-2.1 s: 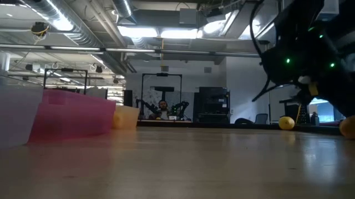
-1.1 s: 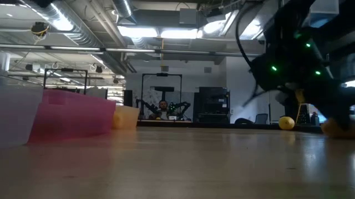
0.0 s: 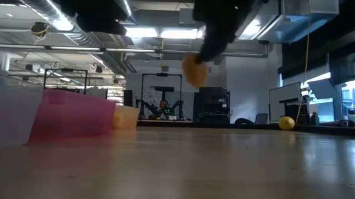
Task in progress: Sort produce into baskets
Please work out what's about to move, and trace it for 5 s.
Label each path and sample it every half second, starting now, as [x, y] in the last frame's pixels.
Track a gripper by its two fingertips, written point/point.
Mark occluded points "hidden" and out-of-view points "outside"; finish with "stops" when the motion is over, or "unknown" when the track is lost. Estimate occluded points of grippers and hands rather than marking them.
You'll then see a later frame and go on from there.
orange fruit: [195, 70] [171, 48] [148, 25] [138, 16] [138, 16] [134, 13] [126, 27] [115, 52] [107, 74] [103, 87] hidden
robot's left gripper: [126, 32]/[124, 18] [131, 39]/[133, 27] [140, 25]/[139, 7] [145, 30]/[145, 14] [145, 27]/[145, 16] [145, 25]/[145, 12] [134, 31]/[138, 20] [120, 64]/[128, 61] [102, 83]/[112, 82] [99, 95]/[109, 93] [95, 113]/[106, 113]
robot's right gripper: [199, 63]/[199, 66] [167, 22]/[167, 30] [154, 14]/[154, 22] [146, 1]/[146, 11] [147, 5]/[148, 15] [169, 4]/[166, 20] [209, 44]/[205, 56] [215, 58]/[211, 68] [215, 58]/[211, 68] [214, 57]/[209, 67] [213, 56]/[208, 66]

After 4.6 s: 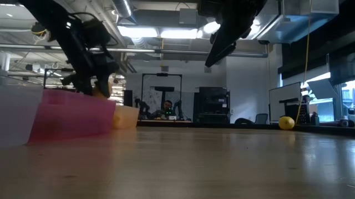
robot's left gripper: [98, 99]/[108, 97] [97, 114]/[107, 113] [97, 113]/[109, 113] [96, 97]/[109, 96] [113, 78]/[121, 71] [119, 73]/[124, 62] stops
robot's right gripper: [213, 56]/[209, 67] [213, 56]/[208, 66] [213, 56]/[208, 66] [211, 55]/[206, 65] [197, 45]/[195, 57] [238, 58]/[239, 59] [261, 71]/[267, 68] [267, 77]/[276, 73] [269, 92]/[283, 85] [272, 108]/[287, 100] [272, 118]/[286, 111]

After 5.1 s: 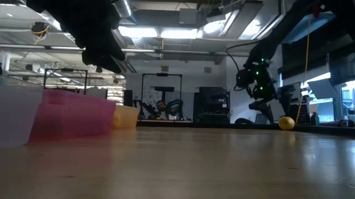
yellow lemon: [286, 123] [279, 123] [273, 123] [270, 123] [270, 123] [271, 123] [271, 123] [273, 124] [274, 124] [268, 123] [231, 103]
robot's left gripper: [120, 72]/[123, 60] [120, 72]/[123, 60] [120, 71]/[123, 60] [120, 71]/[123, 60] [120, 72]/[123, 60] [120, 71]/[123, 60] [120, 71]/[123, 60] [120, 71]/[123, 60] [120, 71]/[123, 60] [124, 68]/[127, 56] [130, 62]/[132, 49]
robot's right gripper: [273, 121]/[287, 113] [275, 128]/[289, 119] [272, 128]/[286, 121] [270, 128]/[281, 121] [272, 124]/[281, 117] [273, 124]/[280, 117] [262, 125]/[266, 118] [269, 125]/[273, 118] [278, 128]/[280, 122] [272, 126]/[274, 122] [234, 109]/[236, 106]

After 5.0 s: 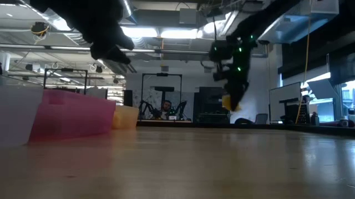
yellow lemon: [231, 103] [195, 80] [178, 65] [173, 57] [172, 56] [172, 57] [168, 49] [142, 50] [122, 69] [104, 91] hidden
robot's left gripper: [130, 62]/[132, 49] [146, 55]/[149, 42] [162, 58]/[169, 45] [161, 54]/[171, 41] [171, 61]/[182, 48] [172, 60]/[180, 51] [169, 53]/[177, 44] [145, 49]/[153, 41] [112, 73]/[121, 71] [104, 91]/[113, 91] [103, 107]/[112, 110]
robot's right gripper: [234, 109]/[236, 106] [192, 88]/[192, 89] [176, 72]/[177, 72] [173, 67]/[176, 64] [171, 64]/[174, 62] [170, 64]/[174, 63] [177, 57]/[182, 56] [193, 64]/[197, 64] [203, 89]/[206, 89] [203, 92]/[206, 92] [203, 92]/[206, 93]

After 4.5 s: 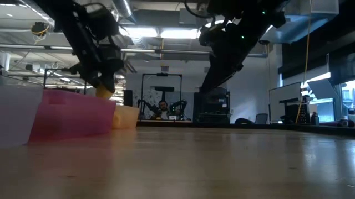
robot's left gripper: [104, 91]/[113, 91] [103, 107]/[112, 110] [100, 112]/[109, 116] [103, 103]/[114, 106] [116, 76]/[123, 76] [122, 78]/[127, 77] [123, 77]/[127, 74] [123, 77]/[127, 74] [123, 77]/[127, 74] [123, 77]/[127, 74] [129, 69]/[134, 63]
robot's right gripper: [203, 92]/[206, 92] [203, 92]/[206, 93] [203, 92]/[206, 92] [203, 92]/[205, 92] [206, 89]/[208, 89] [295, 85]/[285, 84] outside/[348, 80] outside outside outside [283, 110]/[283, 110]

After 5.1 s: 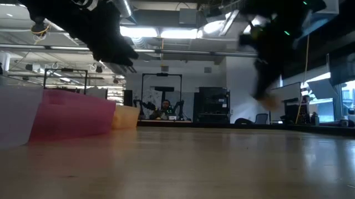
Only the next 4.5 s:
garlic bulb: [269, 102] [223, 66] [176, 29] [170, 28] [167, 30] [150, 25] [122, 15] hidden hidden hidden
translucent white basket: [12, 112] [12, 112] [12, 112] [12, 112] [12, 112] [12, 112] [12, 112] [15, 112] [18, 112] [20, 112]
robot's left gripper: [132, 65]/[137, 58] [149, 50]/[151, 36] [169, 40]/[171, 22] [172, 31]/[173, 17] [172, 28]/[172, 20] [167, 28]/[167, 20] [137, 22]/[136, 13] [45, 10]/outside [3, 74]/outside [8, 99]/outside
robot's right gripper: [258, 98]/[258, 98] [186, 20]/[186, 20] [171, 15]/[171, 16] [164, 13]/[164, 14] [164, 11]/[164, 13] outside/[165, 10] [166, 1]/[168, 9] stops

